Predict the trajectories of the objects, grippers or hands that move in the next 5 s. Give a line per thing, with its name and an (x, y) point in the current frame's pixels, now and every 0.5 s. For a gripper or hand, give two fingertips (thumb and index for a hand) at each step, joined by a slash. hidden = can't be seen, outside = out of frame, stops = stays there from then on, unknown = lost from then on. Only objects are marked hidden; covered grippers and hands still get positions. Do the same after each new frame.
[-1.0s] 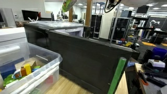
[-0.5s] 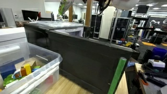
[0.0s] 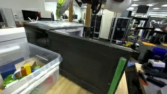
green noodle packet: (63, 7) (62, 8) (61, 10) (59, 11) (58, 12) (58, 13) (63, 12) (64, 12) (65, 13) (65, 14) (67, 20)
black robot gripper: outside outside outside (62, 1)/(63, 1) (63, 3)/(63, 3) (64, 5)/(65, 4) (67, 1)/(67, 1) (70, 2)/(71, 1) (71, 3)/(71, 3) (70, 1)/(71, 3) (69, 0)/(71, 1)
operator's hand: (162, 25)/(159, 26) (161, 25)/(159, 27) (161, 25)/(158, 27) (161, 25)/(158, 27) (162, 24)/(159, 26) (163, 23)/(160, 25) outside outside (159, 22)/(156, 25) stops

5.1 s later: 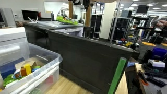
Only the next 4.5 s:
black robot gripper: (68, 0)/(71, 1) (71, 0)/(73, 1) (76, 1)/(78, 1) (78, 3)/(81, 3) (82, 4)/(84, 4) stops

